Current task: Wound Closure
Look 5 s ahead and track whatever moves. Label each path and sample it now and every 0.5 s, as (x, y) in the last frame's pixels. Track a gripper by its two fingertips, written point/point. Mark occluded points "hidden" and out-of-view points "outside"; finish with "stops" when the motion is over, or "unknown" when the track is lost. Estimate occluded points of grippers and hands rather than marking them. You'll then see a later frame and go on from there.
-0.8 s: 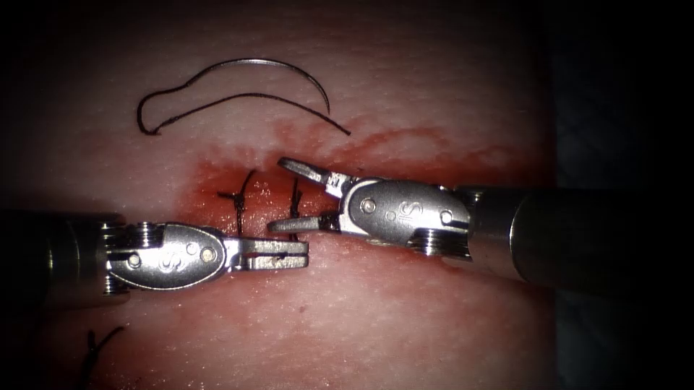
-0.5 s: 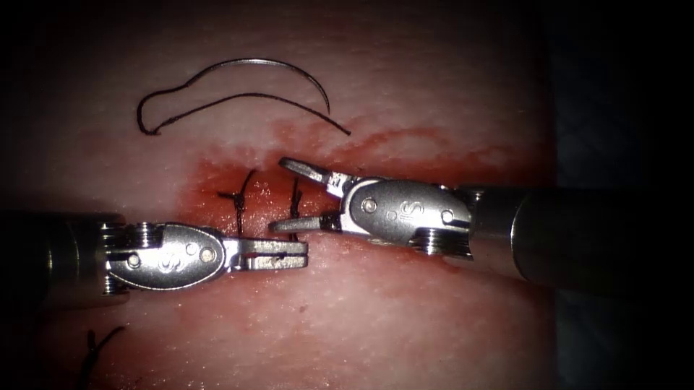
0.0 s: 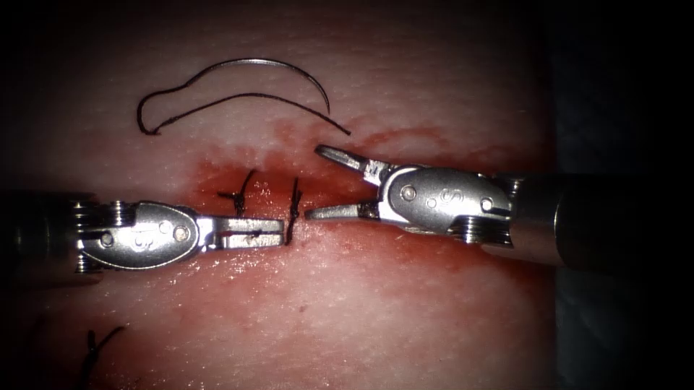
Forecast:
short black suture piece: (268, 231) (258, 218) (260, 219) (263, 223) (265, 228) hidden hidden hidden (253, 221) (215, 192) (174, 174)
left gripper: (283, 226)/(283, 239) (272, 205)/(272, 219) (274, 207)/(275, 220) (280, 212)/(281, 225) (285, 218)/(286, 231) (285, 221)/(285, 235) (295, 229)/(295, 243) (284, 229)/(284, 243) (265, 225)/(265, 239) (218, 197)/(219, 210) (180, 182)/(181, 194)
right gripper: (317, 148)/(306, 214) (321, 179)/(316, 248) (281, 183)/(280, 249) (259, 183)/(258, 244) (237, 183)/(236, 239) (226, 185)/(226, 235) (211, 206)/(214, 213) (229, 192)/(229, 229) (263, 177)/(259, 237) (315, 165)/(308, 232) (344, 159)/(336, 225)

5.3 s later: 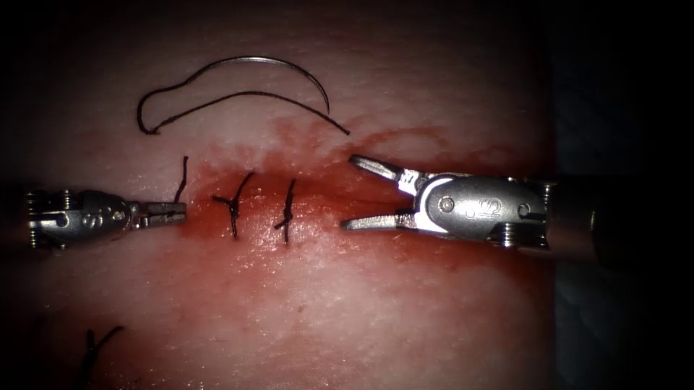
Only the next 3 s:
short black suture piece: (175, 192) (133, 172) stops
left gripper: (185, 207)/(185, 218) (151, 183)/(158, 225) (94, 172)/(101, 219) (75, 154)/(84, 205) (140, 140)/(149, 192) (194, 144)/(200, 204) (219, 166)/(223, 235)
right gripper: (350, 159)/(342, 225) (352, 160)/(344, 226) (356, 158)/(348, 225) (363, 156)/(355, 223) (373, 156)/(365, 223) (381, 159)/(373, 227) (389, 165)/(380, 232)

